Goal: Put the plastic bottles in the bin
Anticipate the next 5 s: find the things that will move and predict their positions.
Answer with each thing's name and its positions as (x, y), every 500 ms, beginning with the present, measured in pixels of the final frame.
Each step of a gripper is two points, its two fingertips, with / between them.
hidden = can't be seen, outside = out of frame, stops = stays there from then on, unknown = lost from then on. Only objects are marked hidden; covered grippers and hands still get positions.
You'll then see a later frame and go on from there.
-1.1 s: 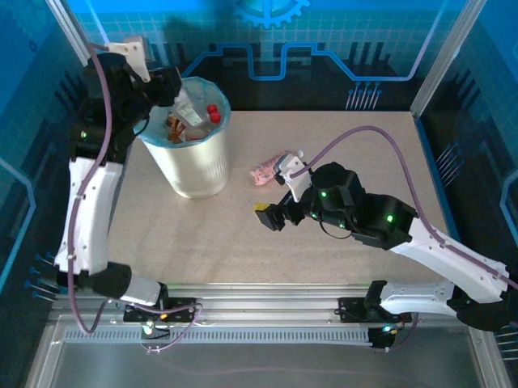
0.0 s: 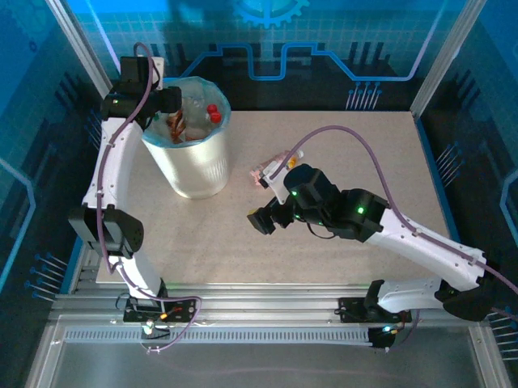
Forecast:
pink-label plastic bottle: (274, 167) (274, 167) (274, 167) (274, 167) (275, 168) (277, 171) (281, 174) (279, 179) (272, 186) (237, 164) (185, 123)
robot's left gripper: (151, 95)/(172, 96) (154, 96)/(172, 97) (214, 112)/(236, 124) (234, 146)/(252, 160) (235, 144)/(253, 158) (235, 145)/(253, 158) (236, 137)/(257, 145) (246, 148)/(267, 150) (253, 154)/(263, 154) (219, 111)/(226, 110) (140, 60)/(151, 57)
robot's right gripper: (252, 210)/(278, 188) (248, 197)/(277, 180) (261, 168)/(292, 169) (260, 159)/(287, 167) (262, 167)/(286, 178) (272, 177)/(289, 183) (278, 186)/(297, 189) (276, 205)/(291, 198) (272, 213)/(285, 203) (272, 202)/(296, 188) (278, 198)/(305, 186)

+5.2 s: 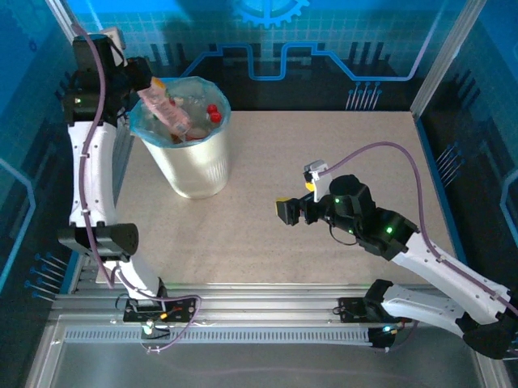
pink-label plastic bottle: (163, 107) (167, 112) (170, 118) (170, 121) (168, 122) (171, 123) (171, 122) (171, 121) (173, 119) (184, 111) (187, 108)
clear white-label plastic bottle: (157, 123) (157, 128) (156, 133) (155, 134) (154, 134) (155, 134) (155, 132) (155, 132) (158, 129) (167, 119) (170, 116)
white bin with blue liner: (184, 137) (182, 139) (181, 141) (180, 142) (180, 142) (180, 142) (180, 142) (180, 142) (181, 141) (189, 134) (193, 131)
robot's left gripper: (130, 71)/(139, 68) (134, 88)/(142, 85) (155, 82)/(164, 80) (165, 94)/(184, 93) (145, 82)/(169, 79) (161, 102)/(177, 99) (159, 88)/(178, 86) (187, 190)/(207, 195) (150, 191)/(172, 187) (160, 189)/(186, 186) (167, 182)/(193, 181)
robot's right gripper: (279, 198)/(306, 186) (276, 200)/(303, 189) (276, 203)/(304, 194) (275, 204)/(303, 195) (273, 202)/(301, 194) (273, 203)/(301, 195) (294, 174)/(326, 172) (354, 181)/(385, 186) (340, 195)/(368, 195) (331, 186)/(358, 182) (337, 183)/(364, 181)

